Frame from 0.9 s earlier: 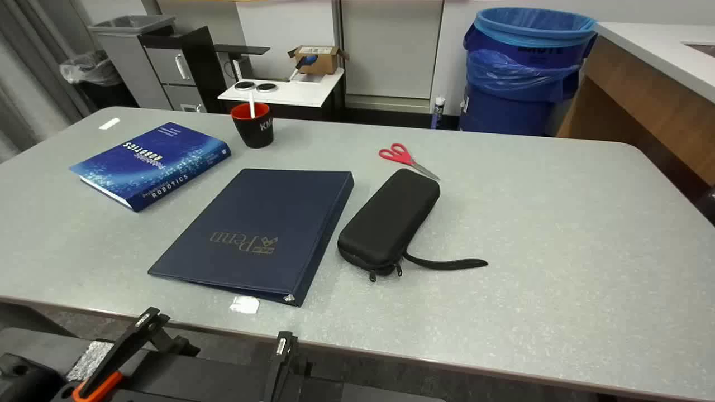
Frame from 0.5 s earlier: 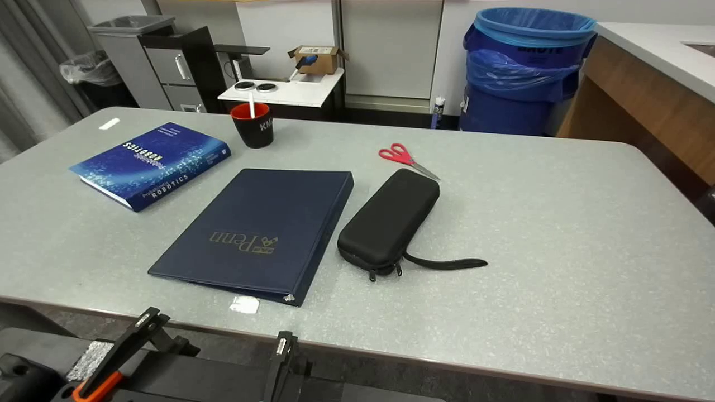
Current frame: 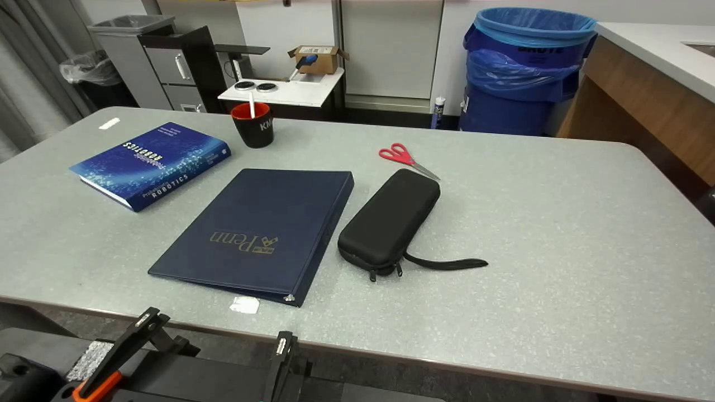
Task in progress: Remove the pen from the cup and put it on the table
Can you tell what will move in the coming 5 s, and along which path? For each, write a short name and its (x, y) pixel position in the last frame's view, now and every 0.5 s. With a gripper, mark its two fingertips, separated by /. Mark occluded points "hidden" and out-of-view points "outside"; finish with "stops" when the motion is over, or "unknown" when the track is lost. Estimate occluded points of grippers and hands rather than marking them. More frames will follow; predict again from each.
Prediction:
white pen: (252, 116) (252, 116) (252, 116) (252, 116) (252, 116) (252, 116) (252, 116) (251, 115) (251, 114) (253, 94) (258, 50)
gripper: (289, 4)/(230, 0) (288, 8)/(231, 4) (286, 40)/(237, 38) (271, 76)/(231, 78) (264, 79)/(226, 82) (270, 84)/(234, 87) (272, 92)/(238, 94) (262, 98)/(240, 100) (253, 98)/(249, 98) (252, 81)/(248, 81) (258, 18)/(254, 19)

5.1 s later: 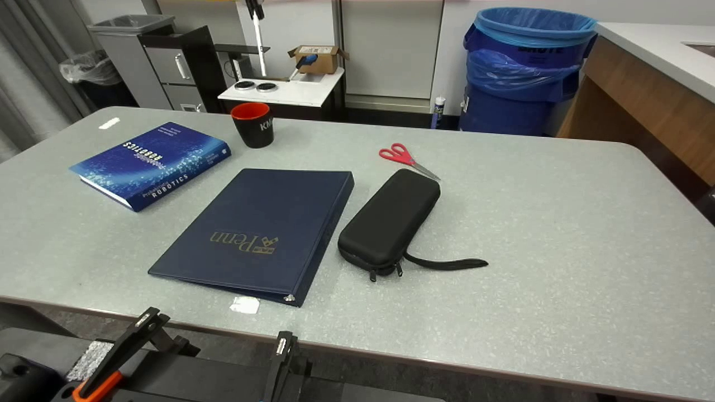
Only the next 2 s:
white pen: (259, 45) (288, 99) (301, 142) (314, 160) (318, 162)
gripper: (263, 19)/(259, 19) (299, 93)/(296, 93) (313, 136)/(309, 137) (324, 125)/(305, 126) (333, 113)/(303, 115)

